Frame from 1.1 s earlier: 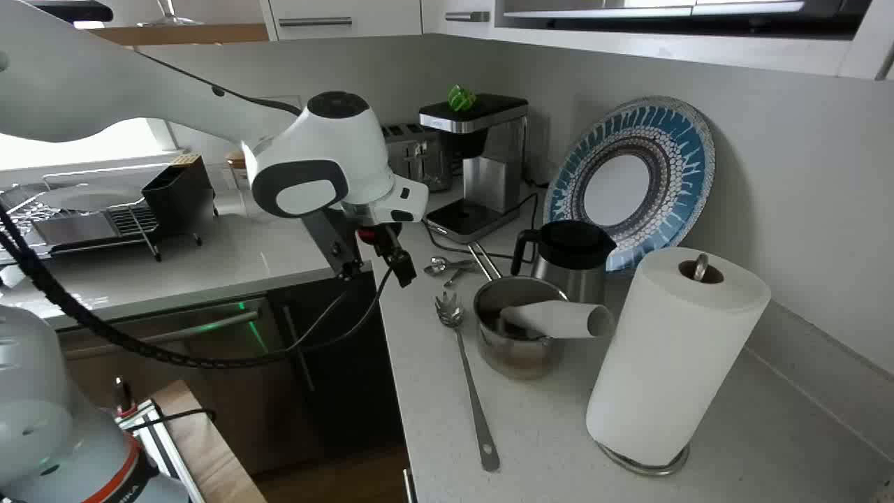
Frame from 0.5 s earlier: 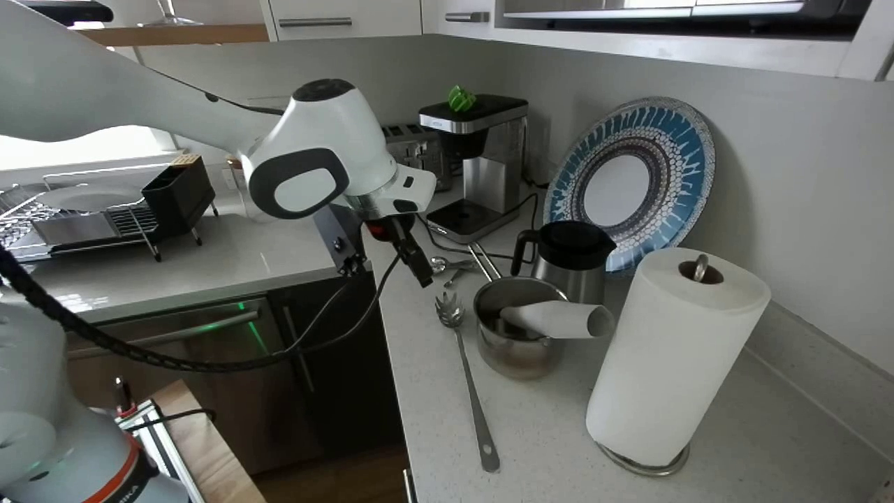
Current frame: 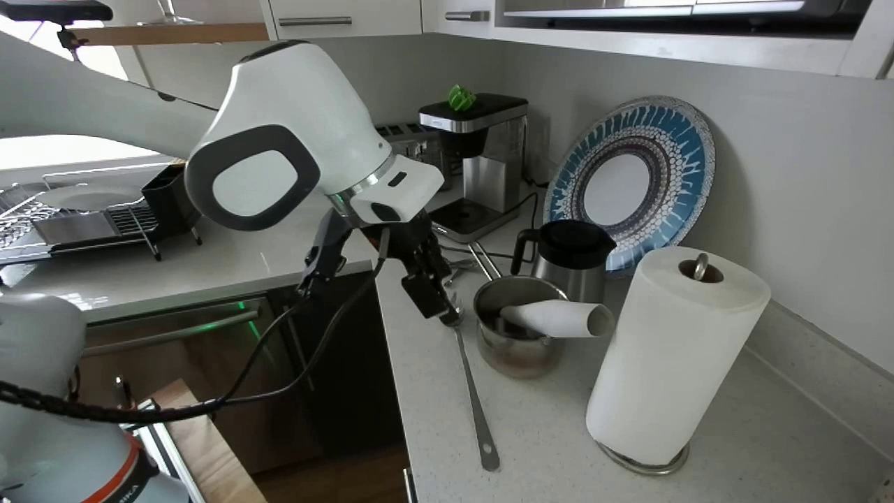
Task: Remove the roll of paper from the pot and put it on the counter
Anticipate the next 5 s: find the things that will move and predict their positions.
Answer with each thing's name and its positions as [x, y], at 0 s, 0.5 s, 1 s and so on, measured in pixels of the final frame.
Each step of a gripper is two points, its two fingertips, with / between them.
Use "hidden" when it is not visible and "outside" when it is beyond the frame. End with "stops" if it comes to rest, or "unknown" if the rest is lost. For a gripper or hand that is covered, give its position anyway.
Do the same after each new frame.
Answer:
small white paper roll: [555, 319] [555, 319] [555, 319] [555, 319] [555, 319] [555, 319] [555, 319] hidden hidden [557, 316] [565, 302]
gripper: [453, 318]/[445, 278] [444, 371]/[438, 322] [438, 370]/[424, 324] [500, 329]/[453, 304] [559, 292]/[496, 276] [563, 319]/[495, 299] [582, 356]/[515, 326] [595, 340]/[529, 315] [609, 326]/[546, 304] [591, 317]/[554, 305] [564, 292]/[558, 290]

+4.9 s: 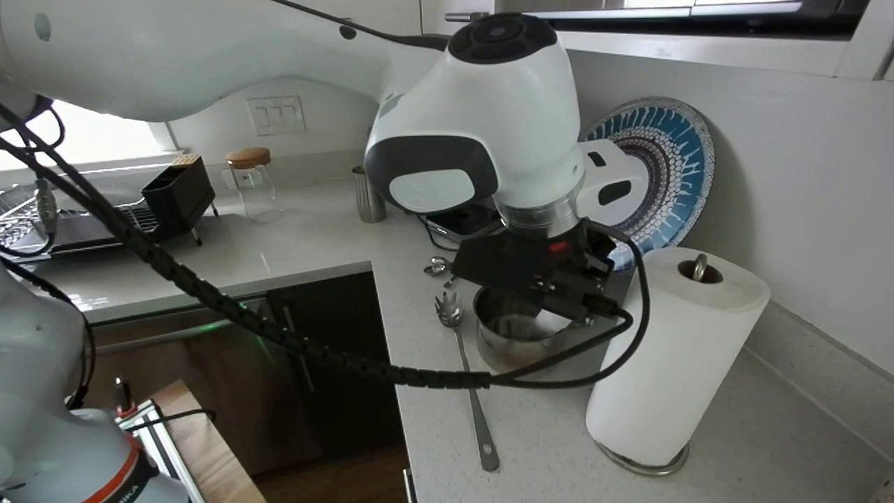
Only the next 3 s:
small white paper roll: [570, 303] [535, 294] [500, 285] [506, 365] hidden hidden [774, 472]
gripper: [570, 296]/[562, 293] [524, 252]/[521, 250] [491, 254]/[487, 252] [488, 380]/[485, 375] outside outside [712, 439]/[708, 433]

